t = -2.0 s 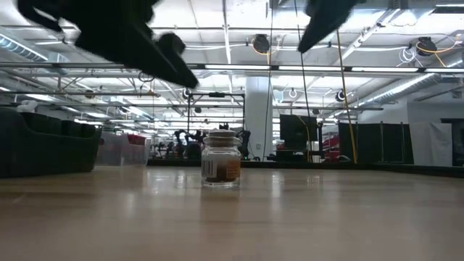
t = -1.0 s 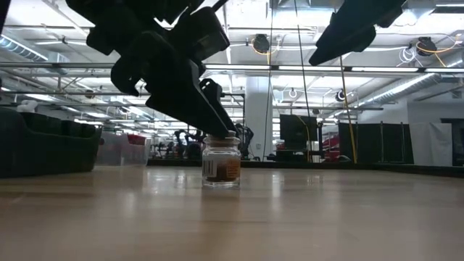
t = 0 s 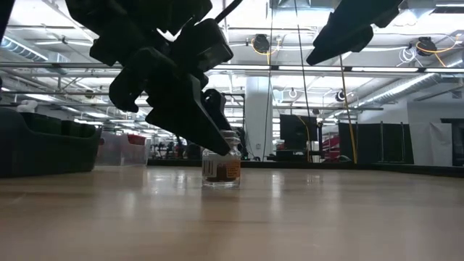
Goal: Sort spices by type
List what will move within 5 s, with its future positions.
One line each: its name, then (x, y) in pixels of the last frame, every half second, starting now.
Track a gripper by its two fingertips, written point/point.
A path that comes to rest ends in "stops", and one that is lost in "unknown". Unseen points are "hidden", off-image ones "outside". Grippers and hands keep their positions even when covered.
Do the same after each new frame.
glass spice jar with dark brown contents: (221, 159) (221, 159) (169, 98) (110, 28) hidden hidden hidden hidden hidden hidden hidden
robot's left gripper: (240, 149)/(226, 152) (238, 152)/(225, 154) (235, 150)/(225, 151) (171, 60)/(144, 37) (12, 10)/outside outside outside outside outside outside outside
robot's right gripper: (317, 48)/(311, 62) (317, 49)/(311, 62) (317, 49)/(311, 62) (317, 49)/(311, 63) (311, 43)/(305, 57) (300, 46)/(298, 60) (292, 50)/(293, 65) (289, 53)/(292, 67) stops

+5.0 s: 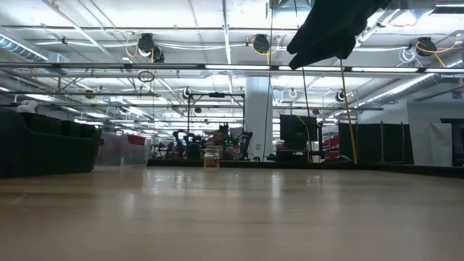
robot's left gripper: outside outside outside (18, 8)/outside (117, 40)/(96, 36) (189, 88)/(193, 86) (207, 130)/(219, 128) (214, 140)/(228, 139) (209, 141)/(223, 142) (207, 149)/(221, 150) (207, 150)/(221, 152)
robot's right gripper: (290, 53)/(292, 66) (290, 53)/(292, 66) (290, 53)/(291, 66) (268, 71)/(274, 82) (233, 104)/(241, 108) (250, 122)/(257, 124) (277, 146)/(282, 143) (285, 139)/(290, 138) stops

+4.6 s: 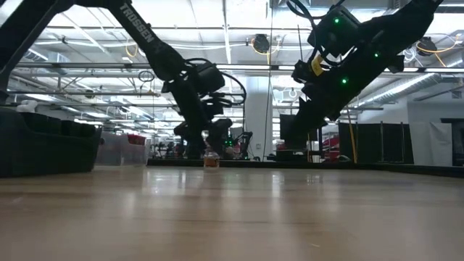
glass spice jar with orange label: (212, 157) (212, 157) (211, 154) (209, 148) hidden hidden hidden hidden hidden hidden hidden
robot's left gripper: (207, 150)/(221, 152) (207, 150)/(221, 152) (209, 151)/(218, 152) (206, 118)/(212, 115) (155, 21)/(147, 2) outside outside outside outside outside outside
robot's right gripper: (285, 138)/(290, 138) (285, 138)/(290, 138) (286, 139)/(290, 138) (286, 139)/(290, 139) (284, 137)/(290, 138) (270, 120)/(277, 126) (268, 113)/(276, 123) stops

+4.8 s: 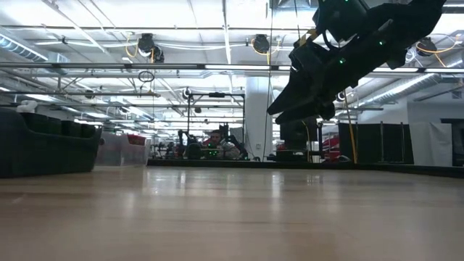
robot's right gripper: (269, 114)/(276, 122) (269, 114)/(276, 122) (269, 114)/(276, 122) (269, 114)/(276, 122) (269, 114)/(276, 122) (269, 114)/(276, 122) (269, 114)/(276, 122) (270, 115)/(276, 123) (270, 115)/(276, 123) (270, 115)/(276, 122) (263, 104)/(269, 113)

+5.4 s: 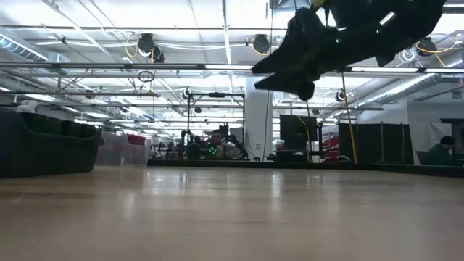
robot's left gripper: outside outside (102, 3)/outside (112, 7)/outside (122, 18)/outside (131, 47)/(118, 26) (132, 64)/(119, 44) (130, 77)/(115, 57) (129, 83)/(114, 63) (130, 84)/(116, 65) (131, 87)/(121, 70)
robot's right gripper: (252, 74)/(256, 88) (245, 44)/(246, 60) (258, 36)/(259, 50) (281, 36)/(278, 49) (301, 60)/(300, 73) (311, 80)/(309, 94) (316, 95)/(316, 107) (326, 107)/(326, 119) (334, 93)/(332, 104) (351, 102)/(349, 112) (357, 94)/(352, 108)

